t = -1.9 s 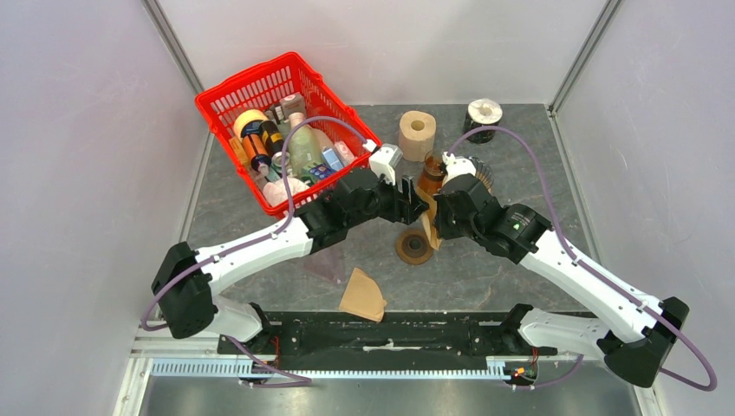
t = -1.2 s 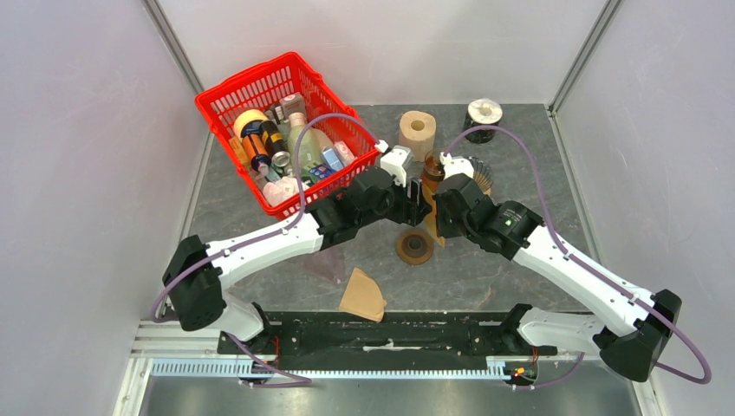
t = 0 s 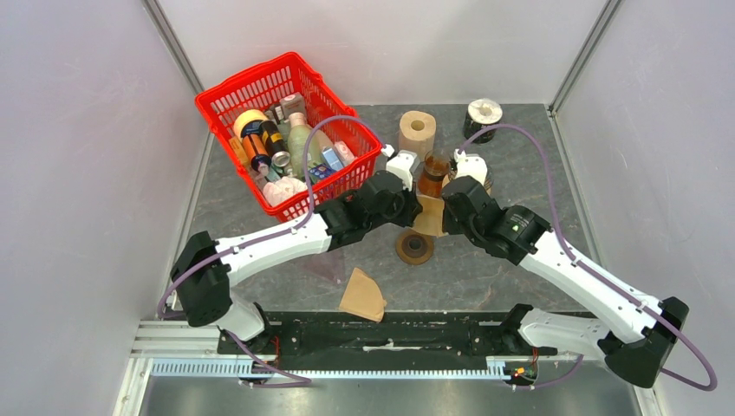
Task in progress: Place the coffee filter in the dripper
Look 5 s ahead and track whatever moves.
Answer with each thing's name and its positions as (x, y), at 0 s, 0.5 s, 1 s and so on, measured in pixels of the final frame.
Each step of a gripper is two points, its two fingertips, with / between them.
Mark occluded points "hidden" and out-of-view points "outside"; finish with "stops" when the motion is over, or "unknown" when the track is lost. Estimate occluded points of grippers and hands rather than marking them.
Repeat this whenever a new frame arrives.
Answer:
brown paper coffee filter: (431, 215) (432, 215) (434, 214) (444, 201) (462, 175) (466, 168) stops
robot's left gripper: (420, 207)/(420, 207) (421, 206)/(421, 206) (417, 206)/(427, 210) (400, 184)/(425, 200) (363, 171)/(390, 179) (359, 173)/(387, 181) stops
robot's right gripper: (447, 214)/(447, 214) (451, 214)/(451, 214) (454, 216)/(454, 216) (457, 204)/(457, 204) (478, 177)/(478, 177) (482, 179)/(483, 180) (481, 182)/(495, 187) (486, 160)/(499, 164) (472, 169)/(476, 170) (468, 179)/(471, 180) (468, 183)/(470, 183)

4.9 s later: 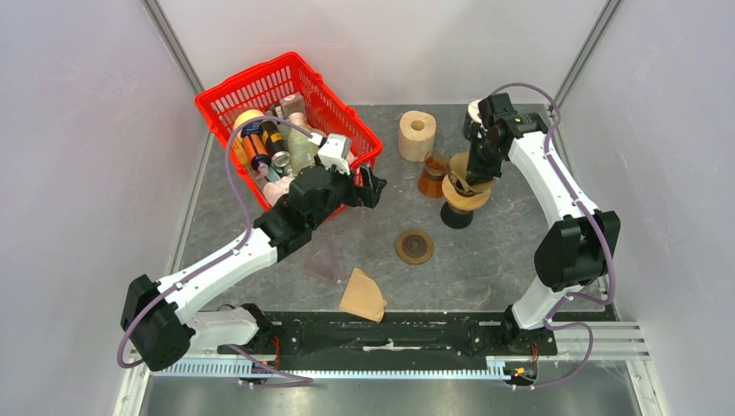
robot's right gripper: (467, 182)/(469, 183) (467, 186)/(469, 187) (462, 187)/(469, 188) (460, 185)/(472, 187) (464, 187)/(467, 188) (463, 190)/(467, 191) (461, 187)/(470, 189) (465, 178)/(479, 181) (475, 160)/(508, 169) (474, 202)/(504, 212) (468, 230)/(497, 240)

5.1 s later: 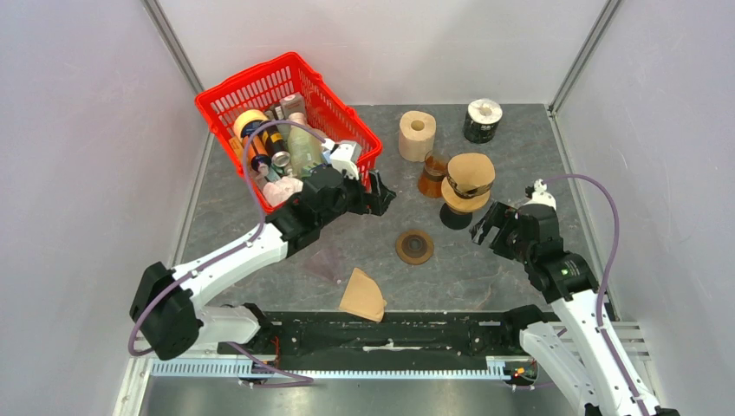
round wooden ring: (415, 246) (415, 246) (415, 246) (415, 246) (415, 246) (414, 242) (411, 231) (413, 215) (415, 208) (414, 205) (418, 195)
robot's left gripper: (367, 188)/(394, 193) (381, 197)/(408, 202) (396, 228)/(414, 233) (408, 237)/(418, 241) (406, 240)/(414, 243) (411, 238)/(411, 238) (405, 225)/(405, 225) (407, 206)/(407, 206) (407, 202)/(407, 202) (405, 198)/(405, 198) (404, 196)/(404, 196)
robot's right gripper: (472, 229)/(501, 241) (480, 233)/(509, 248) (485, 232)/(514, 247) (486, 233)/(515, 248) (485, 235)/(515, 250) (485, 235)/(516, 249) (480, 232)/(510, 245) (449, 231)/(472, 231) (431, 198)/(444, 195) (416, 194)/(426, 193) (418, 195)/(419, 195)

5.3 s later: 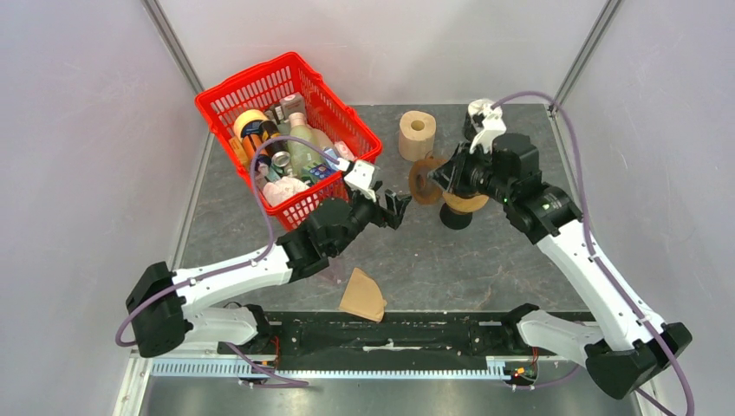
round wooden ring: (427, 180) (443, 147) (439, 150) stops
robot's left gripper: (384, 182)/(410, 194) (355, 179)/(386, 187) (339, 180)/(371, 184) stops
robot's right gripper: (432, 172)/(435, 172) (444, 120)/(447, 119) (441, 131)/(443, 129) (433, 137)/(435, 135) (434, 141)/(435, 139) (433, 143)/(435, 141) (432, 145)/(435, 141) (432, 148)/(435, 143) (430, 154)/(435, 147) (425, 161)/(433, 149) (419, 170)/(431, 149)

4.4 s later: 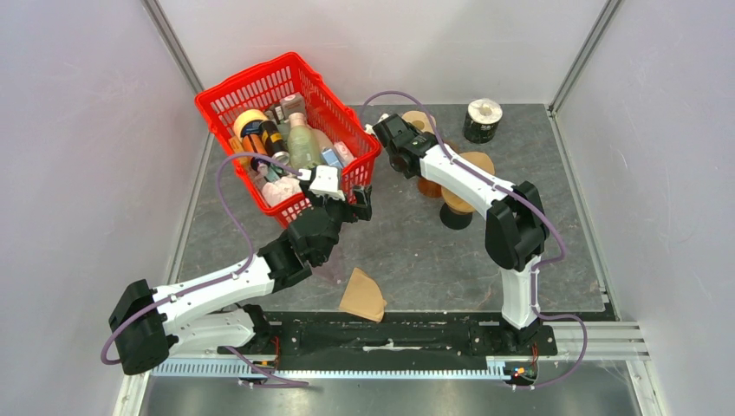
brown paper coffee filter: (363, 296) (363, 296) (363, 296) (363, 296) (363, 296) (363, 296) (363, 296) (363, 296) (367, 285) (375, 275) (389, 258)
robot's left gripper: (335, 179)/(368, 184) (335, 179)/(368, 183) (335, 180)/(368, 184) (332, 180)/(365, 185) (332, 189)/(365, 195) (298, 200)/(333, 201) (286, 198)/(322, 194) (286, 197)/(321, 193) (286, 197)/(321, 193) (287, 191)/(323, 187) (304, 184)/(339, 183)
robot's right gripper: (428, 158)/(436, 147) (418, 169)/(429, 152) (422, 163)/(441, 138) (429, 163)/(464, 148) (368, 258)/(390, 237) (355, 274)/(377, 252) (362, 301)/(379, 276) (367, 301)/(383, 280) (371, 288)/(382, 277) (380, 277)/(382, 275) (394, 249)/(395, 249)

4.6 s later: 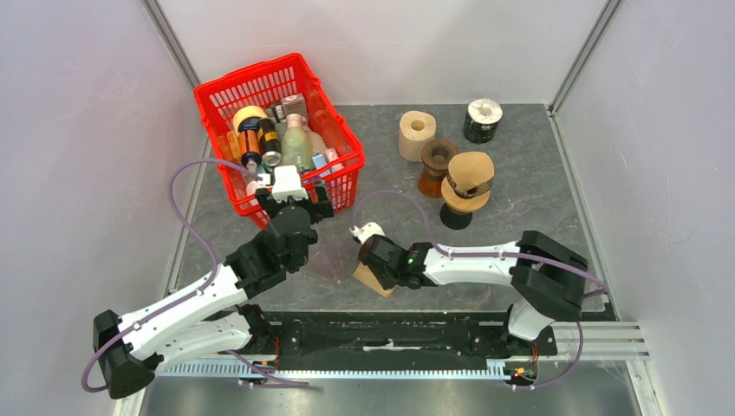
brown paper coffee filter: (377, 274) (391, 256) (406, 238) (420, 220) (420, 218) (418, 217) (416, 216) (414, 215) stops
robot's left gripper: (286, 189)/(322, 184) (312, 183)/(347, 185) (386, 191)/(407, 211) (394, 189)/(400, 209) (399, 197)/(401, 214) (403, 205)/(403, 211) (405, 209)/(405, 209) (404, 209)/(404, 209) (397, 214)/(397, 214) stops
robot's right gripper: (383, 275)/(384, 273) (398, 246)/(399, 245) (432, 222)/(433, 222) (428, 226)/(430, 225) (416, 225)/(417, 224) (412, 220)/(414, 219) (409, 219)/(413, 217) (424, 213)/(457, 202) (431, 239)/(461, 229) (415, 240)/(440, 228) (414, 236)/(439, 224)

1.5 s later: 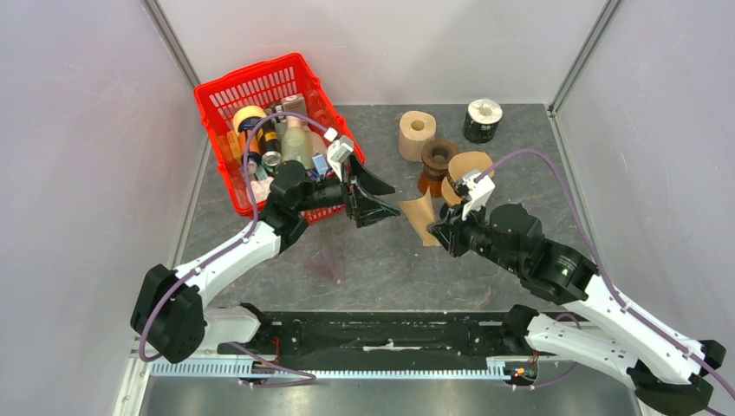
brown paper coffee filter: (421, 218) (420, 218) (418, 217) (416, 216) (414, 215) (412, 215) (411, 214) (409, 213) stops
robot's left gripper: (395, 190)/(400, 210) (399, 198)/(401, 213) (403, 205)/(403, 211) (405, 209)/(405, 209) (404, 210)/(404, 210) (397, 214)/(397, 214) (396, 216)/(396, 216) (397, 215)/(397, 215) (397, 216)/(397, 216) (397, 215)/(397, 215) (397, 210)/(397, 210)
robot's right gripper: (427, 226)/(429, 225) (415, 224)/(417, 223) (412, 220)/(414, 219) (409, 219)/(414, 216) (427, 213)/(460, 202) (429, 241)/(459, 231) (414, 240)/(439, 227) (414, 236)/(440, 224) (414, 233)/(439, 223) (411, 232)/(435, 222) (416, 237)/(440, 227)

